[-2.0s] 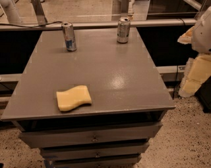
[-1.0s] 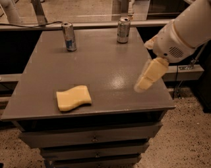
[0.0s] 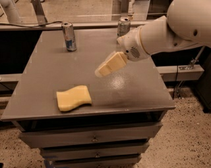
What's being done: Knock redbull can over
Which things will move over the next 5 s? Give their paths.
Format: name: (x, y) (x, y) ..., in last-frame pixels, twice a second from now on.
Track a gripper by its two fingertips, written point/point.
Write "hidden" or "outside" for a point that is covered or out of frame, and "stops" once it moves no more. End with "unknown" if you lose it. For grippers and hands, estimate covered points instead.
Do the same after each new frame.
blue and silver Red Bull can: (69, 37) (69, 37) (69, 37) (69, 37) (69, 37) (69, 37) (69, 37) (68, 37) (68, 38) (73, 39) (89, 30)
robot gripper with yellow fingers: (97, 74)/(117, 40) (96, 74)/(117, 40) (90, 70)/(114, 40) (83, 64)/(108, 38) (74, 55)/(100, 33) (65, 45)/(92, 29) (53, 41)/(81, 26) (51, 40)/(72, 28) (56, 40)/(69, 32) (65, 40)/(73, 34) (81, 33)/(90, 25)

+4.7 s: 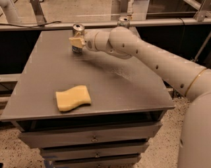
blue and silver Red Bull can: (78, 38) (95, 26) (101, 22) (101, 28) (98, 45) (96, 48) (94, 51) (91, 53) (86, 55) (69, 58) (68, 58)
robot gripper with yellow fingers: (70, 40)/(78, 33) (87, 29)/(95, 22) (94, 26)/(101, 18) (95, 33)/(101, 23) (94, 51)/(99, 40) (92, 55)/(96, 43) (90, 58)/(94, 45) (88, 61)/(92, 47) (83, 64)/(88, 49) (84, 69)/(85, 43) (85, 69)/(86, 41)

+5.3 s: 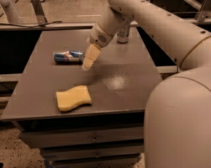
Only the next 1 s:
robot gripper with yellow fingers: (85, 69)/(87, 41) (92, 67)/(100, 38) (103, 65)/(118, 36)

